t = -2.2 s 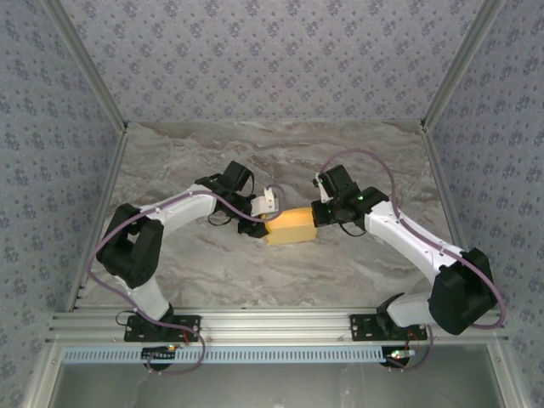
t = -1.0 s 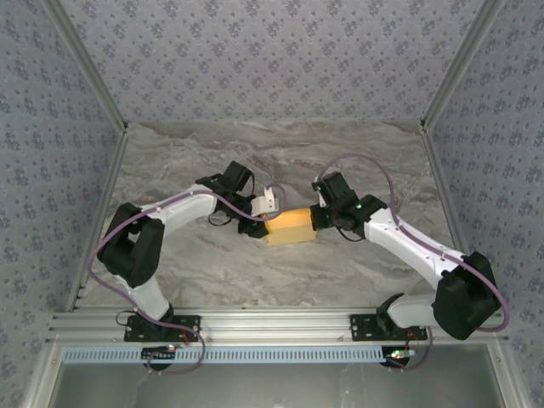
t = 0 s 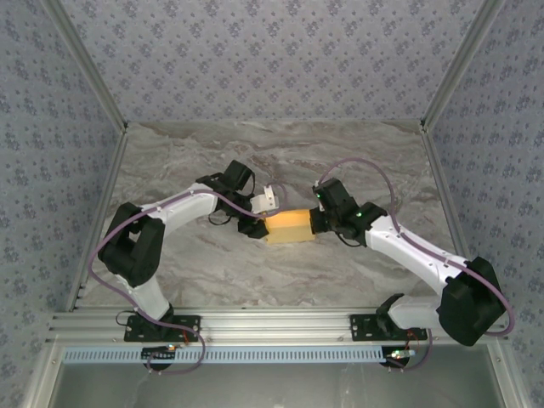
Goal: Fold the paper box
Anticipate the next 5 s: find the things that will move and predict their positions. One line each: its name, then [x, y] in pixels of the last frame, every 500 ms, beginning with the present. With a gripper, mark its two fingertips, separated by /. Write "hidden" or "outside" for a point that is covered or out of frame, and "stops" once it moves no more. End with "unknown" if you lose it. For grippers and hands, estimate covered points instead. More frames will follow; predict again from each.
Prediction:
robot's left gripper: [266, 219]/[268, 232] [263, 214]/[267, 232] [259, 214]/[265, 231] [256, 213]/[263, 226] [252, 213]/[258, 220] [258, 222]/[260, 224] [259, 220]/[259, 220] [260, 217]/[260, 217] [261, 219]/[261, 219] [259, 224]/[259, 224] [253, 221]/[263, 224]

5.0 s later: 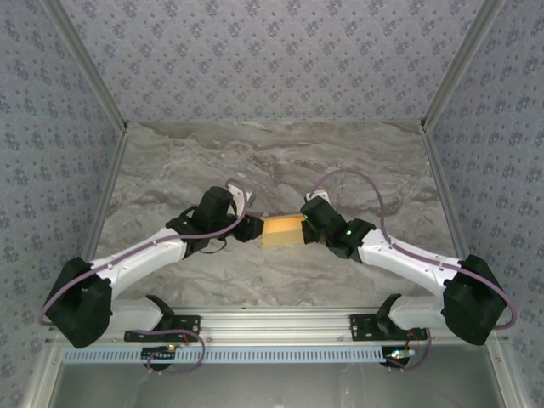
robot's left gripper: [253, 221]/[263, 224] [246, 213]/[263, 218] [250, 215]/[264, 216] [252, 221]/[266, 221] [254, 221]/[267, 223] [254, 222]/[267, 223] [254, 222]/[267, 224] [255, 224]/[267, 225] [255, 221]/[269, 223] [252, 216]/[268, 217] [259, 230]/[270, 230]
robot's right gripper: [312, 221]/[312, 221] [312, 221]/[312, 221] [312, 222]/[312, 222] [312, 222]/[313, 222] [310, 227]/[322, 223] [309, 211]/[323, 209] [311, 216]/[322, 215] [311, 218]/[319, 217] [310, 217]/[321, 217] [309, 217]/[322, 216] [305, 221]/[315, 221]

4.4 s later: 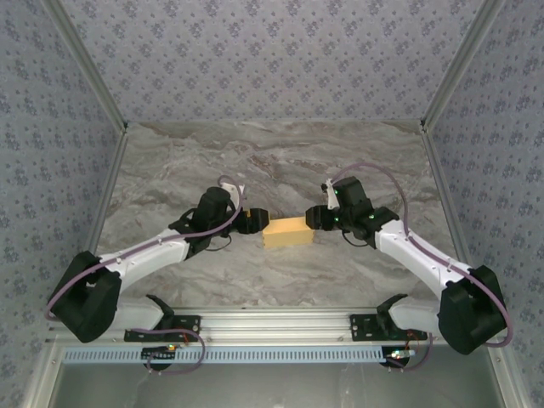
yellow-brown paper box: [288, 232] [288, 228] [288, 224] [290, 206] [292, 201] stops
robot's left gripper: [252, 214]/[268, 215] [258, 228]/[269, 228] [263, 226]/[273, 225] [267, 202]/[278, 203] [268, 206]/[280, 207] [264, 207]/[280, 209] [223, 187]/[245, 190] [164, 190]/[195, 187] [142, 199]/[172, 190] [152, 200]/[182, 196] [156, 199]/[185, 197]
robot's right gripper: [309, 216]/[322, 216] [305, 221]/[317, 221] [307, 218]/[315, 218] [310, 200]/[316, 200] [310, 208]/[317, 207] [311, 208]/[326, 206] [334, 190]/[360, 188] [370, 197]/[405, 201] [395, 205]/[425, 220] [377, 200]/[408, 209] [368, 198]/[398, 201]

